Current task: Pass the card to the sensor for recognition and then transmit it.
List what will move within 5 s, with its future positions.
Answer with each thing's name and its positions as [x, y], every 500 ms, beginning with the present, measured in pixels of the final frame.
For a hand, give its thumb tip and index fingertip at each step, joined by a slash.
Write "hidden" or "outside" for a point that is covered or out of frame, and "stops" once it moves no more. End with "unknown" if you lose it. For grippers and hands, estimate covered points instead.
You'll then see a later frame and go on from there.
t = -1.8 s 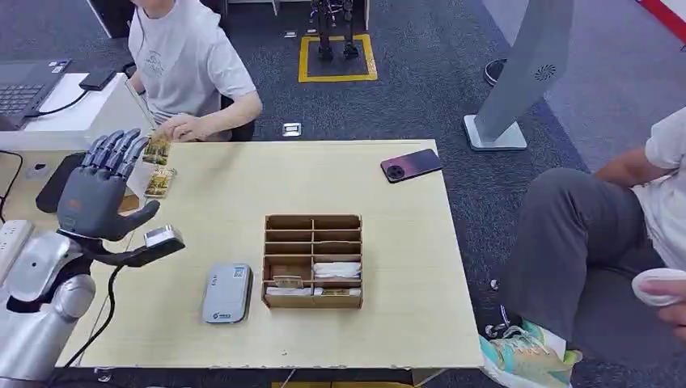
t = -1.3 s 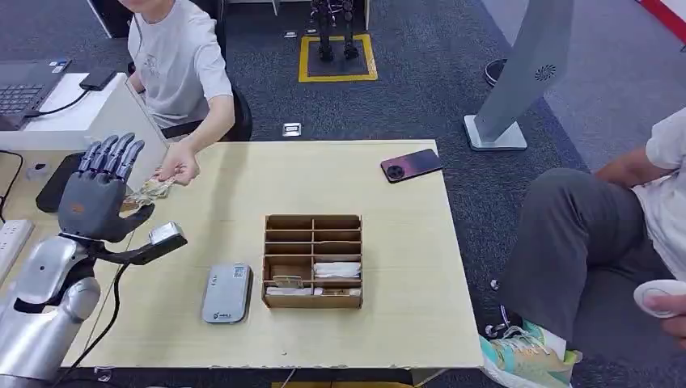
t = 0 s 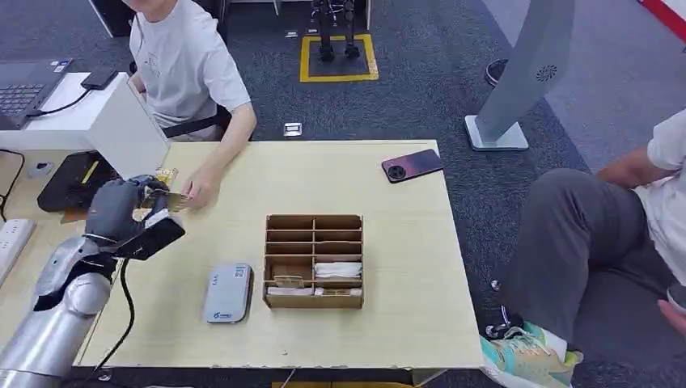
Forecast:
yellow printed card: [164, 199] [168, 267] [173, 317] [181, 297] [189, 276] [193, 272] [206, 283] [216, 294] [219, 298] [223, 298] [215, 275]
yellow printed card: [161, 182] [161, 182] [162, 181] [167, 174] [173, 167] [255, 203] [285, 240] [289, 246] stops
white computer mouse: [684, 299] [683, 320] [679, 336] [666, 334] [653, 332] [638, 326] [637, 323] [631, 323] [625, 325] [653, 323] [680, 314]
gray robot hand: [163, 197]/[167, 190] [162, 262]/[165, 253] [162, 310]/[165, 300] [169, 292]/[170, 282] [176, 274]/[176, 264] [180, 270]/[179, 260] [194, 278]/[193, 269] [204, 288]/[204, 279] [207, 292]/[208, 283] [212, 292]/[213, 283] [202, 271]/[202, 263]
right-side hand of person with glasses: [185, 191]/[181, 204] [190, 187]/[182, 197] [192, 181]/[182, 189] [185, 167]/[177, 175] [178, 153]/[172, 161] [241, 197]/[249, 205] [268, 233]/[280, 247] [253, 181]/[259, 190] [187, 176]/[183, 190] [177, 184]/[175, 198] [186, 189]/[187, 201]
hand of person with wristwatch: [681, 292]/[659, 303] [681, 311]/[656, 323] [678, 326]/[651, 338] [667, 324]/[635, 334] [655, 321]/[619, 331] [638, 315]/[606, 325] [636, 312]/[605, 321] [631, 313]/[601, 324] [625, 313]/[598, 326] [652, 311]/[631, 324] [680, 300]/[660, 314]

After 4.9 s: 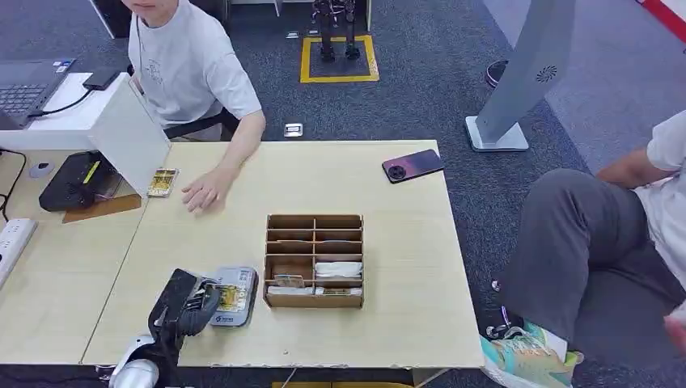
yellow printed card: [227, 298] [164, 183] [137, 148] [165, 148] [169, 166] [163, 180] stops
white computer mouse: [683, 322] [669, 284] [626, 281] [644, 294] hidden hidden hidden hidden [650, 253] [637, 260] [632, 262]
slim dark smartphone: hidden hidden hidden hidden hidden [71, 54] [81, 57] [81, 52] [77, 44] [87, 38] [92, 32]
gray robot hand: [217, 292]/[218, 283] [145, 190]/[137, 183] [128, 156]/[117, 148] [156, 154]/[148, 144] [187, 170]/[146, 154] [206, 209]/[164, 153] [249, 282]/[248, 228] [265, 288]/[267, 235] [273, 277]/[267, 220] [273, 281]/[273, 227] [272, 284]/[274, 229]
right-side hand of person with glasses: [183, 190]/[184, 203] [195, 185]/[199, 193] [156, 135]/[152, 144] [180, 141]/[177, 149] [179, 156]/[174, 168] [165, 173]/[160, 188] [160, 175]/[155, 191] [125, 110]/[113, 123] [83, 29]/[62, 39] [91, 26]/[74, 36] [98, 23]/[81, 33]
left-side hand of person with glasses: outside outside outside outside [73, 56]/[76, 64] [70, 43]/[73, 58] [76, 46]/[78, 60] [79, 40]/[74, 56] [81, 31]/[66, 49] [86, 23]/[71, 30] [85, 18]/[70, 21]
hand of person with wristwatch: [680, 309]/[666, 320] [680, 267]/[639, 287] [616, 260]/[593, 278] [636, 272]/[610, 295] [668, 262]/[656, 285] outside [682, 229]/[680, 251] [658, 237]/[659, 259] [628, 247]/[632, 270] [614, 254]/[621, 277] [610, 257]/[616, 279]

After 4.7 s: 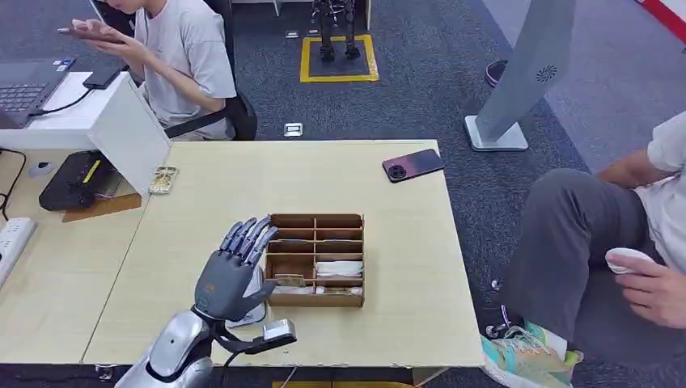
white computer mouse: [631, 263] [632, 262] [639, 260] [650, 250] [650, 243] [642, 235] [632, 232] [621, 232] [613, 234] [607, 233] [602, 233]
gray robot hand: [273, 283]/[275, 229] [271, 285]/[272, 229] [275, 282]/[266, 224] [271, 277]/[262, 220] [275, 272]/[262, 213] [278, 270]/[262, 211] [281, 271]/[266, 211] [285, 269]/[270, 210] [287, 267]/[274, 207] stops
right-side hand of person with glasses: [94, 25]/[79, 35] [101, 23]/[81, 32] [110, 26]/[86, 34] [111, 25]/[88, 34] [111, 25]/[88, 33] [110, 25]/[86, 32] [109, 35]/[85, 46] [100, 38]/[79, 48] [114, 61]/[102, 69] [133, 87]/[126, 94] [150, 117]/[144, 124]
left-side hand of person with glasses: [88, 20]/[73, 23] [84, 17]/[68, 20] [99, 18]/[81, 16] [96, 18]/[77, 15] [100, 14]/[76, 11] [99, 14]/[75, 12] [107, 25]/[89, 17] [96, 28]/[81, 40] [90, 48]/[92, 61] [90, 57]/[93, 66] outside
hand of person with wristwatch: [609, 257]/[616, 280] [611, 257]/[616, 279] [616, 254]/[622, 277] [630, 244]/[630, 266] [631, 237]/[632, 258] [622, 227]/[623, 250] [611, 224]/[614, 247] [600, 226]/[604, 247] [593, 229]/[597, 250] [586, 228]/[591, 248] [582, 227]/[586, 248]

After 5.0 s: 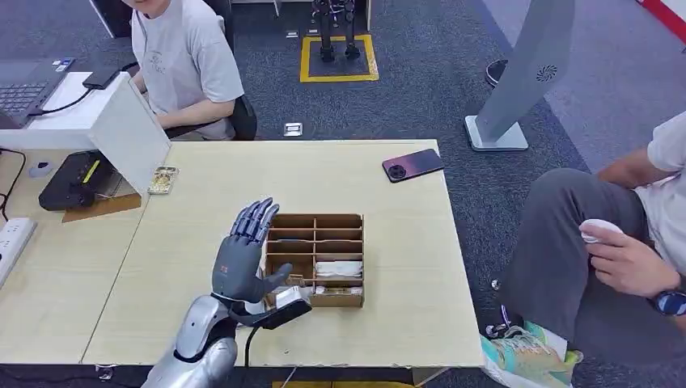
white computer mouse: [602, 233] [600, 233] [598, 234] [601, 229] [606, 224] [613, 220] [620, 217] [614, 219] [608, 223] [605, 226] [601, 227]
gray robot hand: [290, 266]/[278, 206] [291, 262]/[279, 203] [288, 260]/[280, 202] [286, 259]/[279, 203] [285, 259]/[280, 203] [287, 259]/[281, 203] [294, 262]/[289, 206] [302, 267]/[302, 212] stops
right-side hand of person with glasses: [150, 117]/[144, 124] [145, 106]/[141, 115] [157, 100]/[156, 109] [232, 179]/[243, 191] [250, 203]/[264, 217] [250, 206]/[264, 221] [250, 208]/[264, 222] [252, 214]/[265, 223] [253, 215]/[266, 223] stops
hand of person with wristwatch: [582, 227]/[586, 248] [580, 229]/[586, 248] [580, 229]/[585, 249] [582, 225]/[587, 245] [588, 219]/[591, 239] [595, 214]/[597, 236] [602, 210]/[604, 232] [596, 213]/[598, 234] [590, 219]/[593, 238] [586, 221]/[590, 241] [583, 223]/[587, 243]

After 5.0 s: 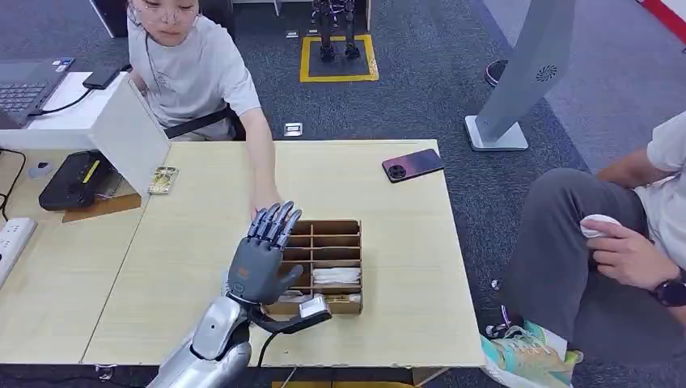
yellow printed card: [287, 252] [287, 252] [287, 252] [287, 252] [287, 252] [287, 252] [287, 252] [287, 252] [285, 250] [282, 249] [222, 308]
gray robot hand: [300, 267]/[299, 211] [299, 266]/[298, 211] [298, 266]/[296, 210] [298, 265]/[295, 209] [297, 264]/[294, 208] [293, 262]/[287, 206] [290, 262]/[286, 206] [283, 251]/[281, 237] [282, 247]/[285, 239] [280, 247]/[282, 237] [238, 209]/[248, 206]
hand of person with wristwatch: [583, 223]/[587, 243] [582, 226]/[587, 247] [583, 227]/[587, 248] [582, 227]/[587, 248] [578, 229]/[583, 250] [573, 236]/[581, 253] [576, 236]/[581, 253] [577, 236]/[582, 253] [578, 238]/[583, 255] outside outside

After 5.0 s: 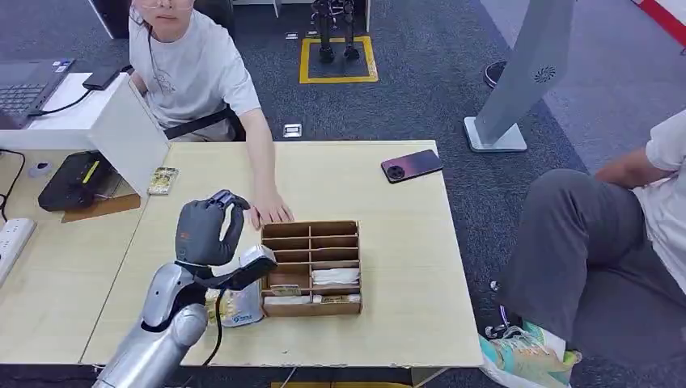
gray robot hand: [238, 209]/[248, 206] [151, 151]/[165, 148] [189, 184]/[197, 162] [226, 216]/[229, 175] [258, 256]/[265, 205] [289, 298]/[302, 240] [309, 317]/[326, 260] [319, 329]/[339, 274] [318, 327]/[338, 272] [322, 329]/[341, 274] [324, 329]/[342, 274]
right-side hand of person with glasses: [256, 228]/[268, 224] [256, 228]/[267, 224] [262, 232]/[271, 226] [268, 235]/[276, 228] [269, 235]/[277, 229] [268, 235]/[278, 229] [269, 237]/[280, 232] stops
hand of person with wristwatch: outside outside outside outside outside outside outside [648, 204]/[654, 222] [636, 206]/[641, 224] stops

